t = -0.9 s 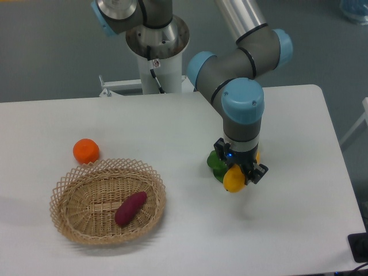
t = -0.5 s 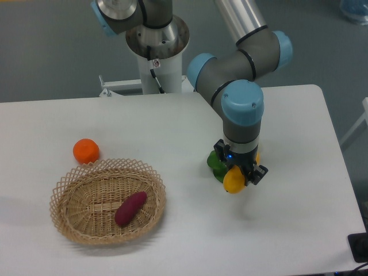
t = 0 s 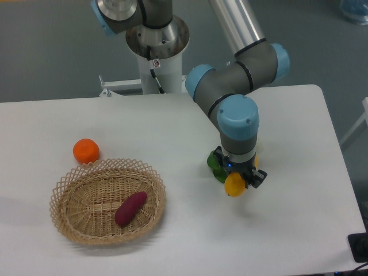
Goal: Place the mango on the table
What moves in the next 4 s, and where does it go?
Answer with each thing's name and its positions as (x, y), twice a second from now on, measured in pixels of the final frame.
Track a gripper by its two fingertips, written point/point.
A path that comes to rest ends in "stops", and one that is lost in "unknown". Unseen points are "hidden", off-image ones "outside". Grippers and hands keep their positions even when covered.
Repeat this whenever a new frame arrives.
yellow mango: (241, 175) (234, 183) (228, 191) (221, 199) (223, 199) (223, 200) stops
gripper: (243, 182)/(235, 176) (238, 195)/(229, 192) (228, 198)/(220, 195) (227, 201)/(216, 197) (232, 205)/(210, 198) (236, 205)/(206, 195) (235, 210)/(204, 200) (248, 206)/(216, 194) (255, 188)/(228, 168)

